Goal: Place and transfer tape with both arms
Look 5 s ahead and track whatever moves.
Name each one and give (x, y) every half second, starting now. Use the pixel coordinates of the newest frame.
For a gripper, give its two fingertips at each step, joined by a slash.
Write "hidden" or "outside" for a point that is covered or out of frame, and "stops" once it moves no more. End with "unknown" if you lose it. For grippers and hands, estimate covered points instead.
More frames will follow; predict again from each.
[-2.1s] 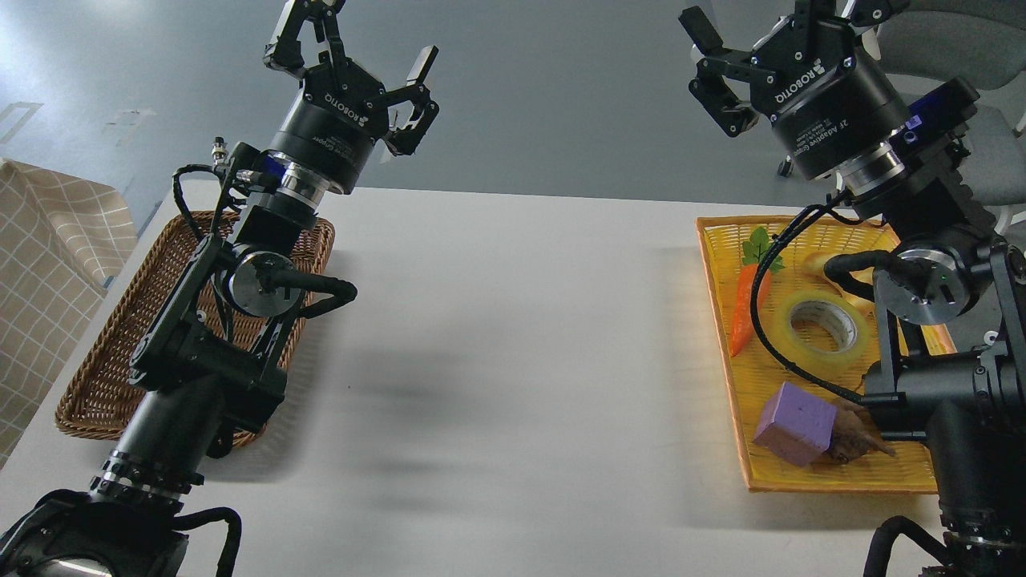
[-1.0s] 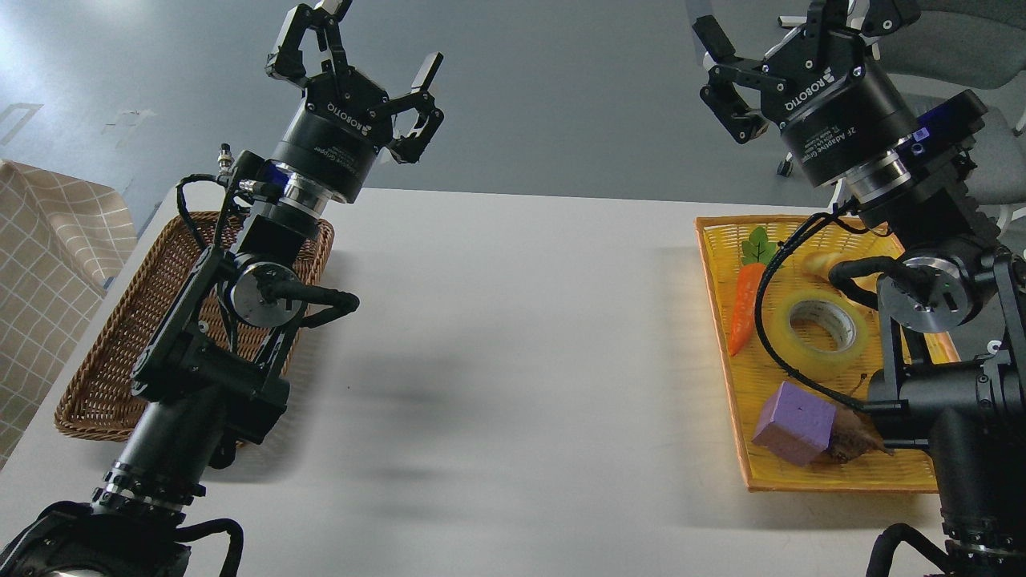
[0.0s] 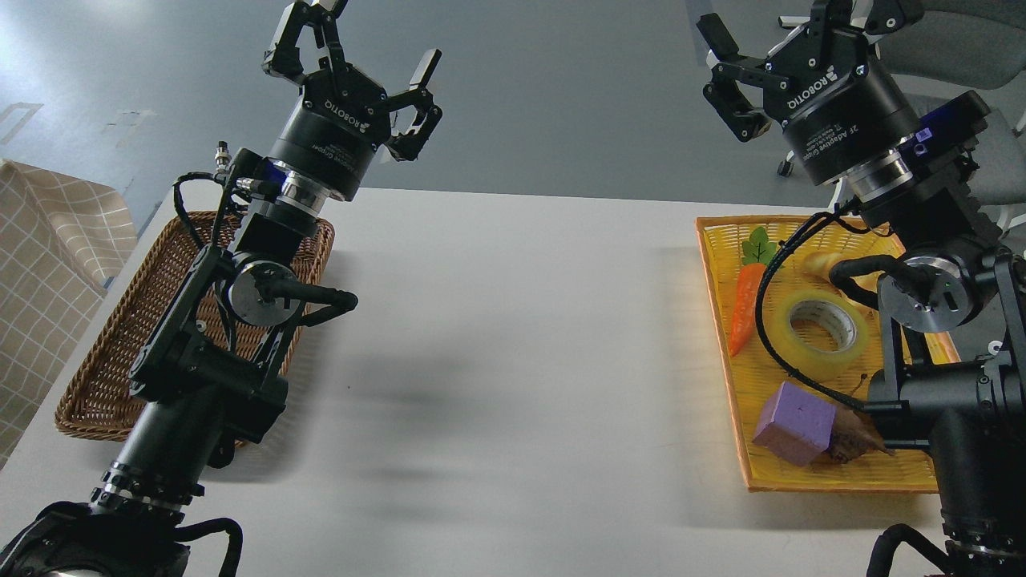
robot's left gripper: outside/(427, 46) outside/(427, 45) outside/(417, 34) outside/(423, 32) outside/(427, 41) outside/(437, 38) outside/(428, 52) outside/(431, 49) outside/(427, 50) outside/(432, 61) (350, 7)/(430, 71)
robot's right gripper: outside/(711, 9) outside/(706, 0) outside outside/(709, 2) outside/(708, 9) outside/(725, 7) outside outside outside/(956, 38) (863, 132)/(923, 151) (837, 220)/(917, 204)

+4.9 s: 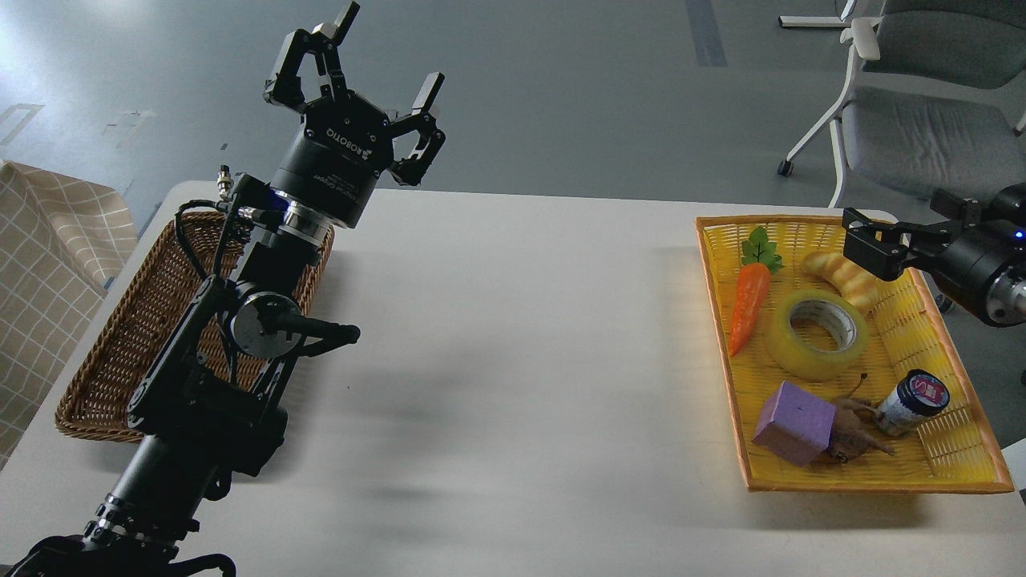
robot's right gripper: (843, 217)/(924, 201) (755, 257)/(820, 260) (781, 282)/(844, 290) (780, 300)/(842, 310) (766, 298)/(825, 305) (765, 308)/(824, 313) (768, 317)/(821, 322) (759, 319)/(809, 322) (758, 319)/(803, 321) (763, 322)/(798, 324) (762, 322)/(789, 323)

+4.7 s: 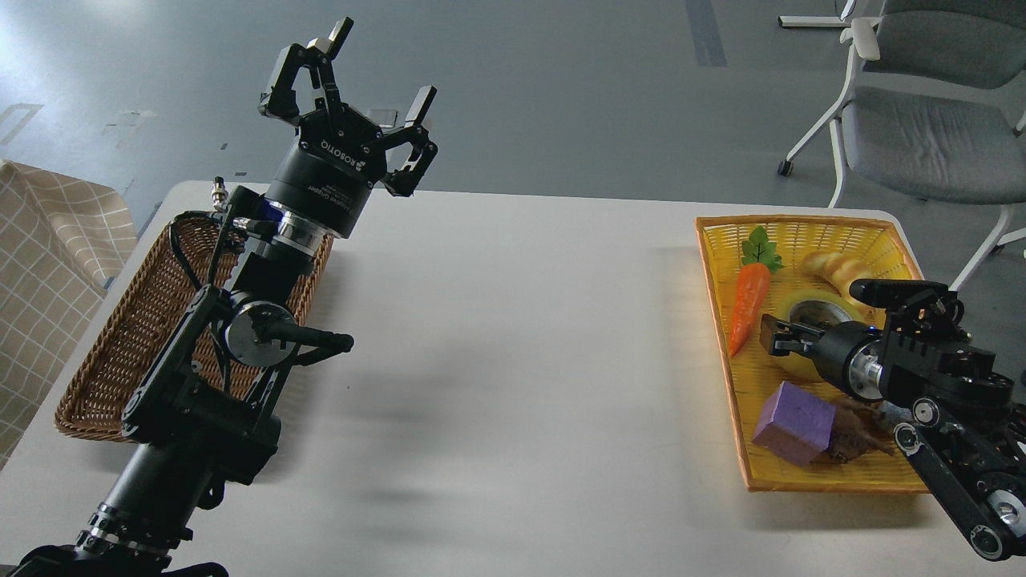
yellow tape roll: (818, 333) (818, 333) (811, 317) (800, 291) (788, 229) (704, 131) (557, 161) (520, 235) (524, 293) (539, 325) (557, 344)
robot's left gripper: (344, 23)/(422, 84) (344, 19)/(422, 81) (342, 18)/(420, 80) (340, 22)/(417, 84) (338, 24)/(415, 86) (330, 21)/(407, 83) (325, 21)/(403, 82) (324, 24)/(402, 85) (318, 23)/(396, 84) stops
robot's right gripper: (762, 322)/(795, 324) (762, 321)/(787, 323) (762, 319)/(769, 319) (758, 311)/(762, 311) (757, 210)/(761, 209) (641, 132)/(645, 131) (506, 166)/(510, 164) (467, 257)/(471, 255) (480, 304)/(484, 302) (498, 335)/(502, 333) (503, 356)/(536, 343)

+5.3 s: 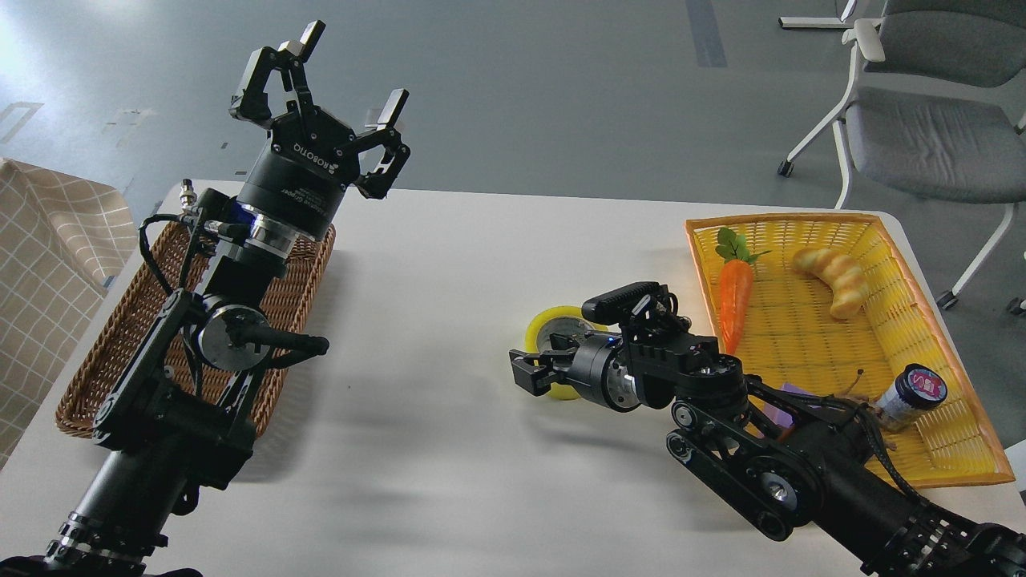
robot's left gripper: (316, 26)/(394, 87) (318, 28)/(396, 89) (322, 25)/(400, 87) (330, 28)/(406, 91) (344, 26)/(424, 90) (388, 47)/(457, 112) (504, 117)/(518, 176) (563, 170)/(536, 196) (555, 165)/(526, 185) (579, 238)/(530, 220) (577, 276)/(527, 252)
robot's right gripper: (507, 366)/(560, 347) (506, 250)/(563, 239) (568, 73)/(628, 86) outside/(705, 22) outside/(865, 18) outside/(872, 44) outside/(866, 65) outside/(869, 67) outside/(874, 66) outside/(870, 72) outside/(877, 66)

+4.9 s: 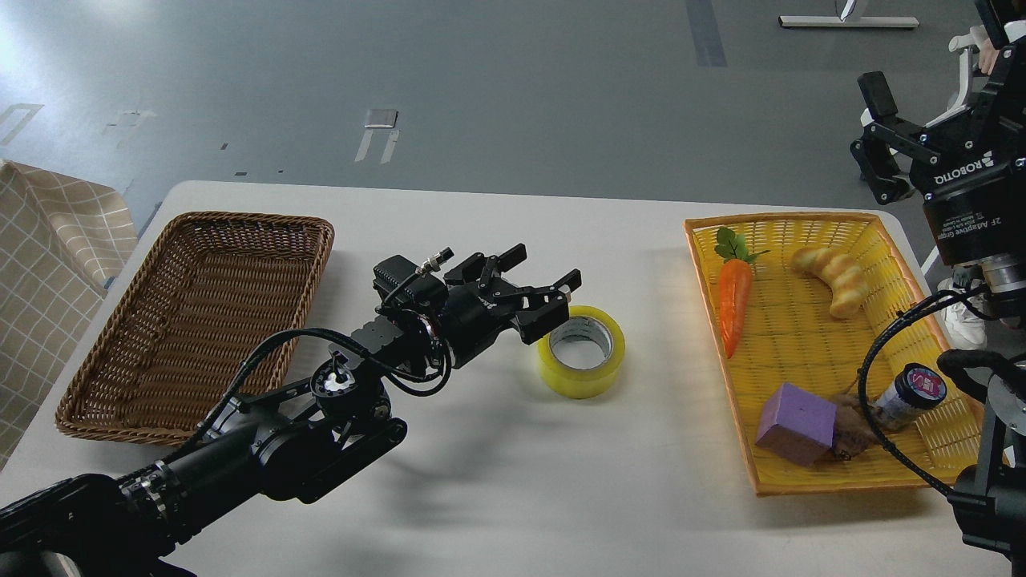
yellow tape roll: (580, 351) (580, 351) (580, 351) (580, 351) (580, 351) (580, 351) (578, 351) (572, 353) (575, 351) (537, 301) (410, 229)
robot's left gripper: (580, 275)/(529, 251) (568, 304)/(519, 278) (552, 317)/(503, 293) (575, 330)/(526, 305) (588, 337)/(539, 313) (585, 337)/(539, 313) (568, 331)/(541, 317) (558, 328)/(548, 323) (562, 324)/(551, 319) (524, 277)/(514, 272) (398, 192)/(386, 187)
robot's right gripper: outside/(877, 68) outside/(881, 54) outside/(882, 54) outside/(889, 58) outside/(891, 63) outside/(898, 68) (1018, 4)/(901, 77) (1014, 15)/(900, 87) (1020, 19)/(905, 90) (1021, 18)/(905, 89) (1009, 31)/(897, 100)

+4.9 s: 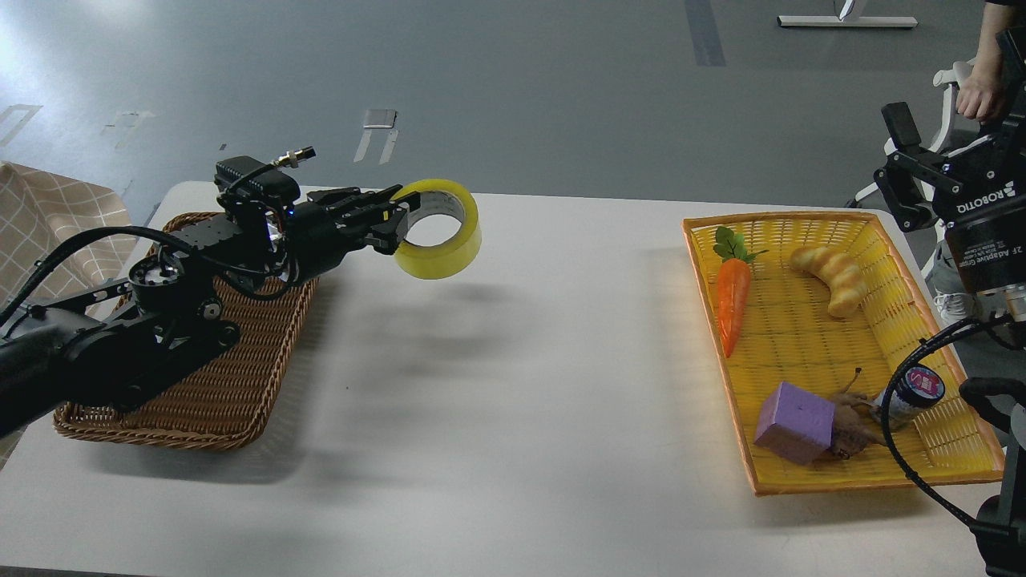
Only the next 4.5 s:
yellow tape roll: (433, 229) (294, 229) (182, 287) (162, 298) (183, 306) (205, 314) (216, 319) stops
robot's left gripper: (419, 200)/(408, 195) (275, 196)/(263, 191) (161, 258)/(146, 254) (132, 273)/(116, 271) (145, 271)/(129, 268) (182, 286)/(161, 283) (204, 291)/(147, 285) (170, 184)/(124, 201) (248, 47)/(249, 96) outside/(421, 24)
robot's right gripper: (1013, 29)/(900, 99) (1003, 29)/(892, 99) (995, 41)/(885, 109) (977, 44)/(871, 112) (973, 43)/(867, 112) (972, 46)/(868, 114) (971, 50)/(867, 117) (972, 48)/(867, 116) (974, 43)/(869, 112) outside/(843, 73)

